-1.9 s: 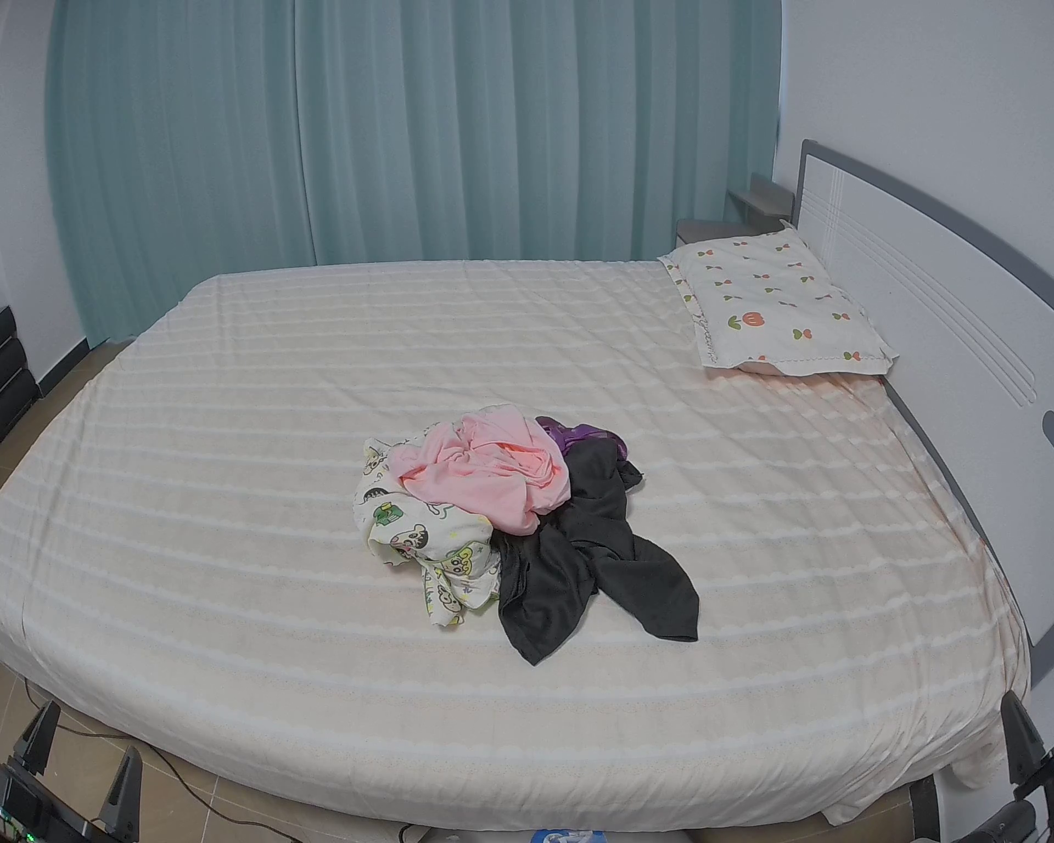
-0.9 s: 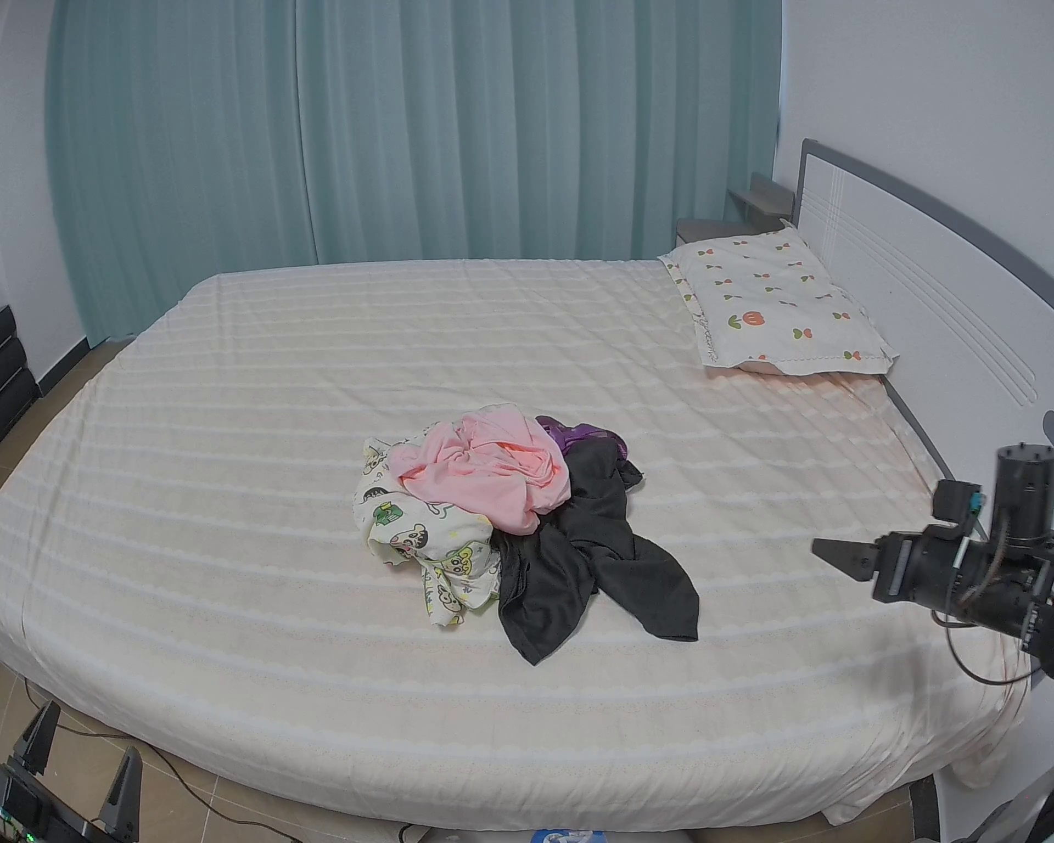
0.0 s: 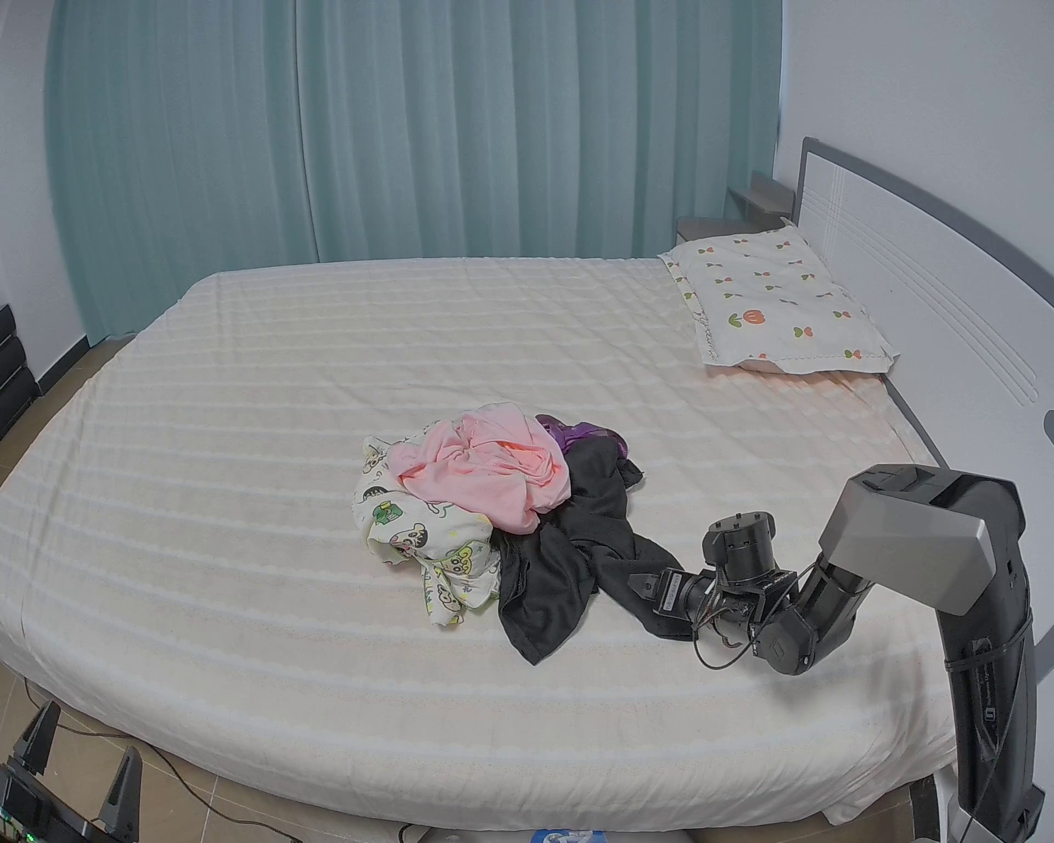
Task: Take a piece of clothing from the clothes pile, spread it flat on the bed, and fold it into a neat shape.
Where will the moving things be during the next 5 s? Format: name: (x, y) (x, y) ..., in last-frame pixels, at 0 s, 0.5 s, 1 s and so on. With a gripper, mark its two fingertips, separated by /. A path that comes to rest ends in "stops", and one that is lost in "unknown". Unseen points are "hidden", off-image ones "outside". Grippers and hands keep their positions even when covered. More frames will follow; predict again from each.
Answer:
black shirt: (588, 552) (588, 550) (588, 548) (589, 548) (588, 548) (589, 549) (594, 550) (595, 550) (595, 550) (596, 545) (603, 507)
robot's left gripper: (56, 704)/(133, 749) (56, 704)/(133, 749) (56, 704)/(132, 749) (23, 630)/(85, 671) (170, 618)/(243, 634) (342, 625)/(425, 611) (471, 643)/(548, 621) (486, 638)/(560, 615) (501, 630)/(571, 604) (526, 614)/(530, 612) (499, 508)/(503, 505)
robot's right gripper: (635, 573)/(696, 588) (655, 585)/(661, 586) (665, 562)/(667, 564) (669, 558)/(671, 560) (663, 564)/(666, 566) (673, 569)/(675, 571) (699, 569)/(702, 570) (696, 568)/(699, 569) (695, 564)/(698, 566) (699, 554)/(702, 555) (729, 450)/(732, 452)

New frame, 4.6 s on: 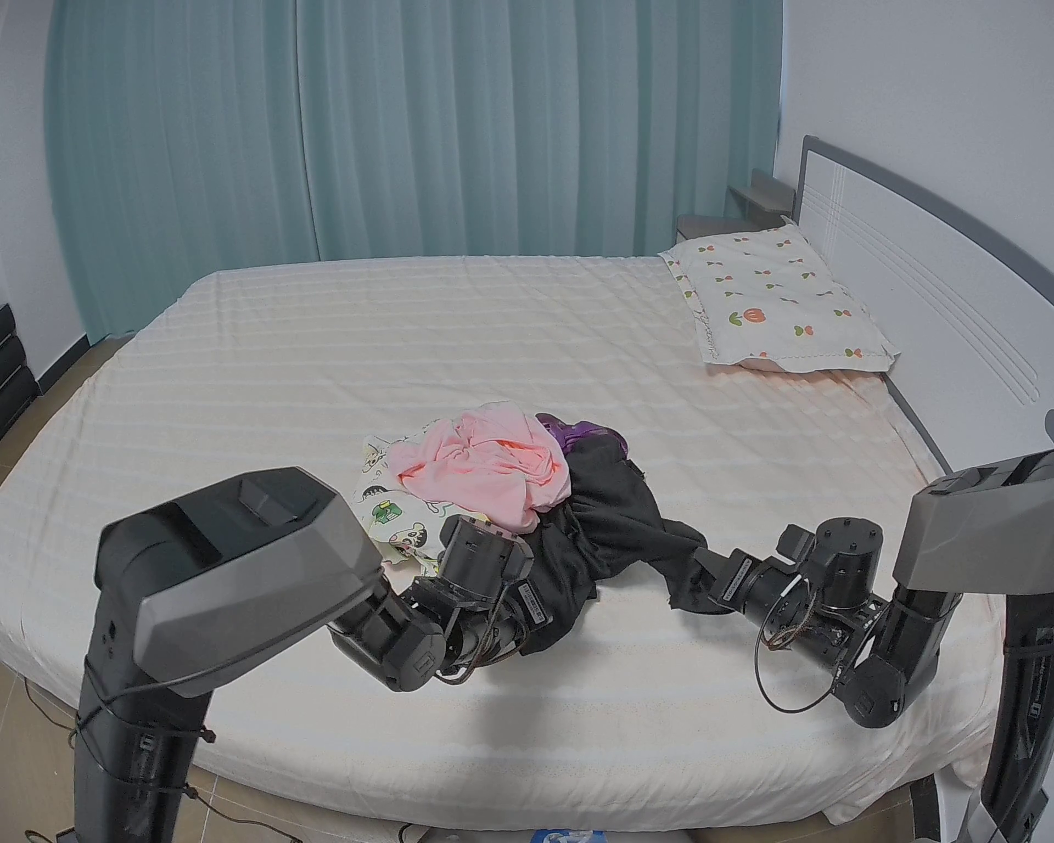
black shirt: (596, 543) (604, 498) (607, 469) (588, 508) (568, 546) (558, 566) (561, 558) (567, 549) (573, 540) stops
robot's left gripper: (521, 609)/(525, 607) (491, 466)/(495, 462) (413, 312)/(417, 307) (418, 423)/(422, 418) (447, 475)/(451, 470) (453, 503)/(457, 498) (456, 493)/(461, 489) (437, 481)/(441, 477) (413, 457)/(416, 453) (404, 454)/(407, 449) (387, 441)/(390, 436)
robot's right gripper: (704, 542)/(707, 543) (736, 402)/(739, 404) (754, 250)/(756, 253) (698, 376)/(701, 379) (645, 427)/(648, 429) (653, 433)/(656, 436) (651, 429)/(653, 431) (647, 412)/(650, 415) (652, 396)/(654, 399) (640, 398)/(643, 400) (627, 385)/(629, 387)

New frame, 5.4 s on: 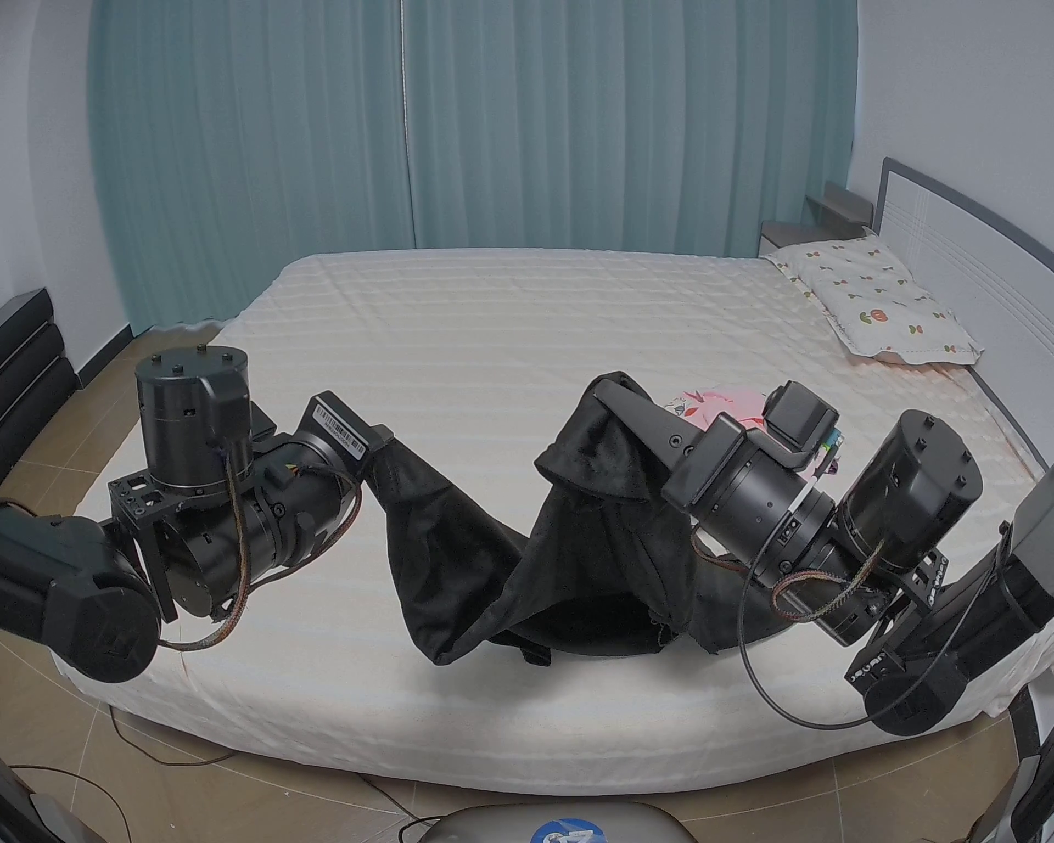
black shirt: (563, 547) (557, 555) (596, 537) (635, 519) (632, 523) (600, 539) (568, 556) (565, 604) (557, 657) stops
robot's left gripper: (385, 438)/(388, 433) (372, 444)/(374, 438) (377, 503)/(380, 499) (333, 467)/(336, 461) (280, 383)/(282, 376) (331, 389)/(334, 383) (362, 397)/(364, 392) (390, 428)/(393, 423) (362, 487)/(399, 421) (331, 474)/(371, 413) (335, 481)/(367, 415)
robot's right gripper: (610, 380)/(613, 382) (606, 393)/(608, 395) (648, 454)/(651, 456) (795, 372)/(793, 375) (866, 101)/(864, 108) (703, 184)/(705, 189) (662, 246)/(664, 250) (664, 311)/(667, 315) (651, 351)/(695, 391) (679, 451)/(726, 483) (688, 528)/(739, 552)

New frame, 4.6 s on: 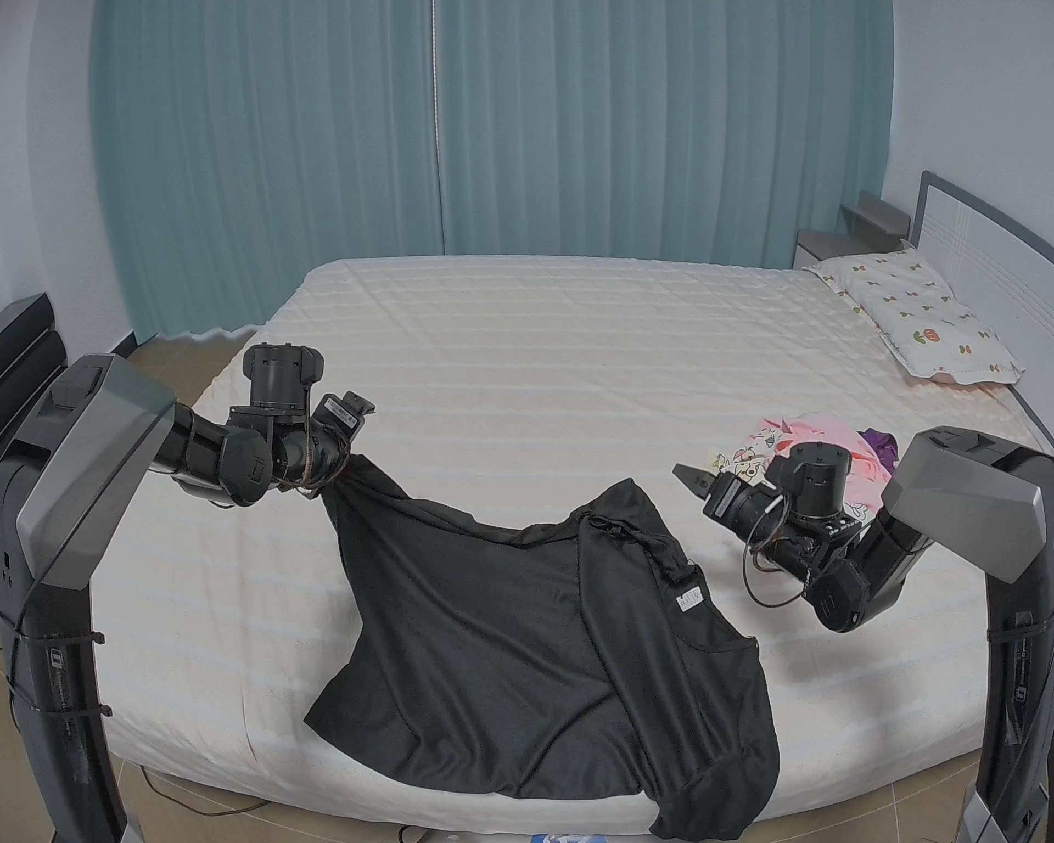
robot's left gripper: (331, 472)/(371, 412) (320, 477)/(350, 410) (307, 528)/(336, 460) (309, 589)/(337, 517) (311, 610)/(339, 539) (310, 618)/(340, 548) (305, 652)/(351, 597) (309, 717)/(374, 683) (325, 739)/(330, 738) (271, 772)/(275, 771) (271, 782)/(275, 781)
robot's right gripper: (682, 474)/(731, 504) (688, 538)/(738, 561) (675, 551)/(724, 571) (681, 549)/(688, 552) (719, 481)/(721, 482) (705, 474)/(747, 500) (737, 539)/(780, 563) (750, 575)/(795, 599) (755, 606)/(802, 626) (753, 665)/(800, 673) (751, 698)/(757, 698)

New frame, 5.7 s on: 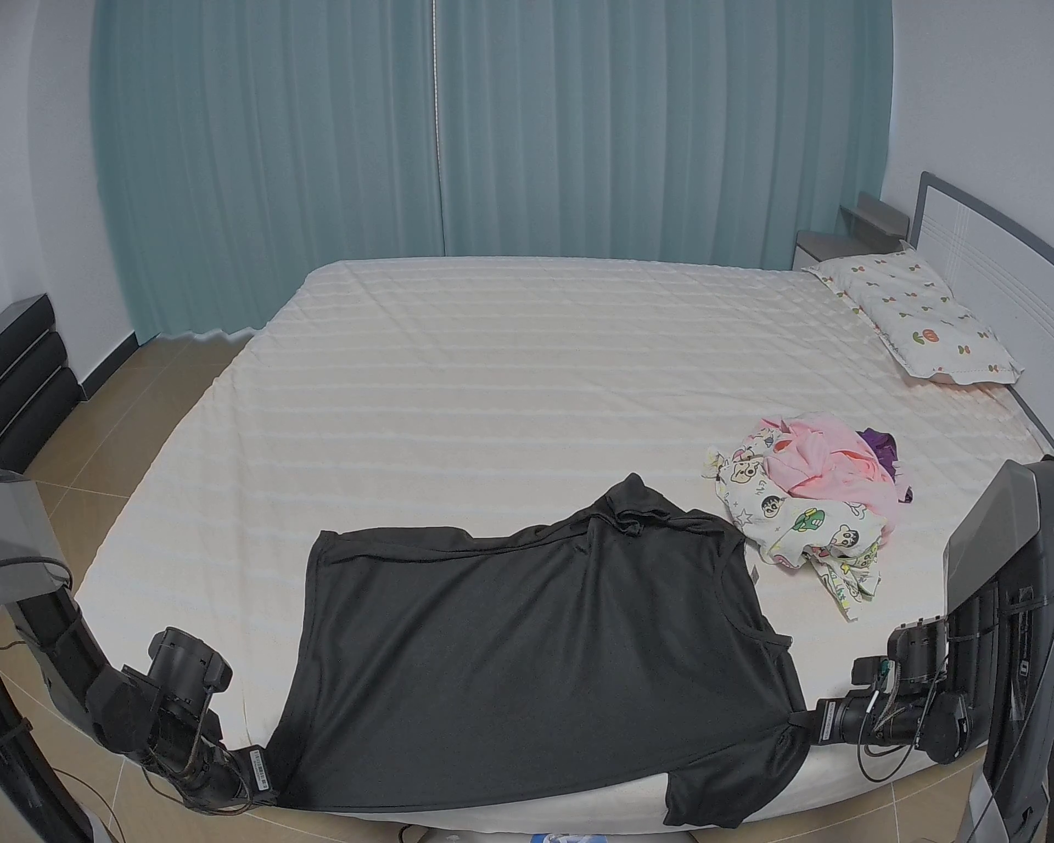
black shirt: (547, 664) (555, 660) (555, 660) (555, 655) (554, 643) (552, 634) (588, 637) (588, 665) (588, 677) stops
robot's left gripper: (268, 802)/(272, 801) (238, 798)/(308, 781) (263, 739)/(319, 694) (263, 747)/(320, 703) (267, 739)/(321, 690) (265, 719)/(312, 664) (262, 701)/(303, 638) (272, 651)/(312, 587) (306, 579)/(347, 519) (339, 558)/(386, 511) (338, 561)/(377, 525)
robot's right gripper: (796, 714)/(799, 714) (775, 692)/(823, 699) (796, 622)/(835, 644) (793, 622)/(833, 644) (791, 625)/(831, 647) (789, 626)/(829, 647) (785, 627)/(826, 648) (786, 625)/(826, 646) (777, 611)/(816, 634) (755, 578)/(795, 601) (729, 554)/(773, 578)

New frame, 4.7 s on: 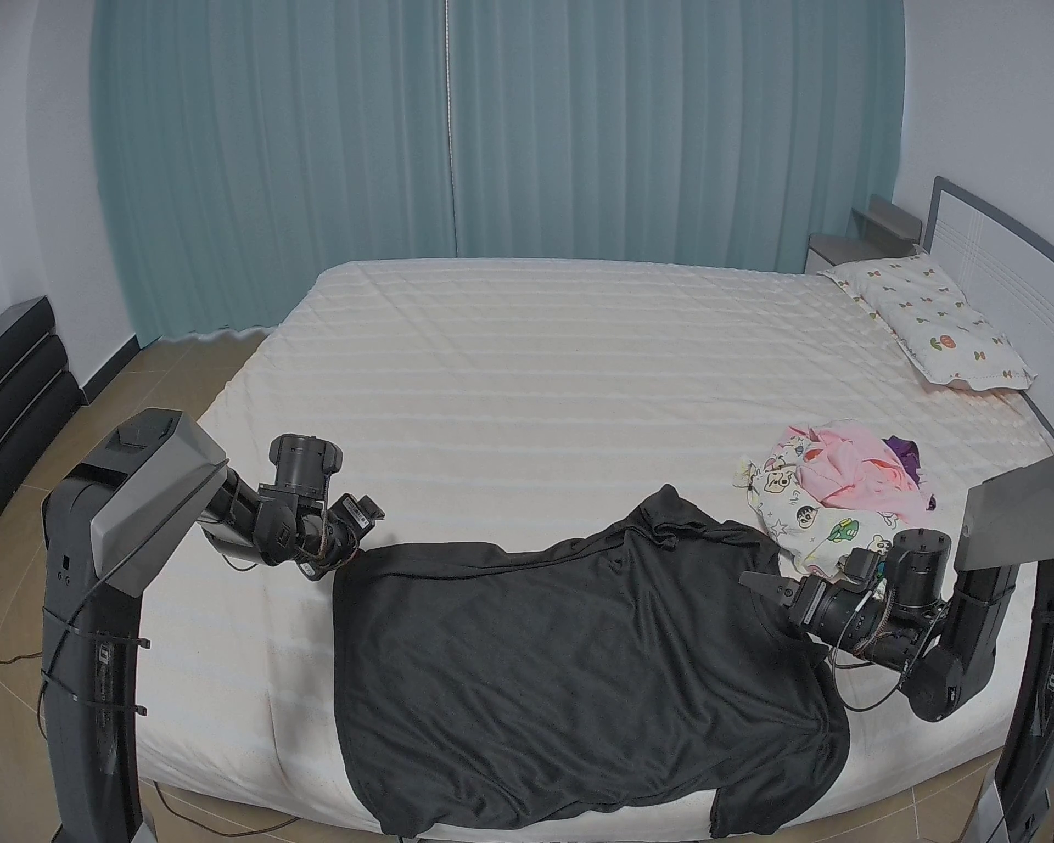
robot's left gripper: (334, 562)/(382, 517) (356, 549)/(363, 543) (344, 534)/(346, 531) (320, 503)/(322, 500) (322, 515)/(324, 511) (325, 519)/(326, 515) (325, 519)/(327, 516) (327, 520)/(328, 517) (331, 524)/(333, 521) stops
robot's right gripper: (743, 570)/(784, 592) (716, 539)/(764, 565) (671, 490)/(720, 529) (646, 485)/(691, 527) (673, 463)/(675, 465) (680, 407)/(702, 433) (685, 392)/(728, 426) (652, 411)/(701, 434) (650, 490)/(704, 505) (678, 486)/(732, 500) (705, 513)/(715, 515)

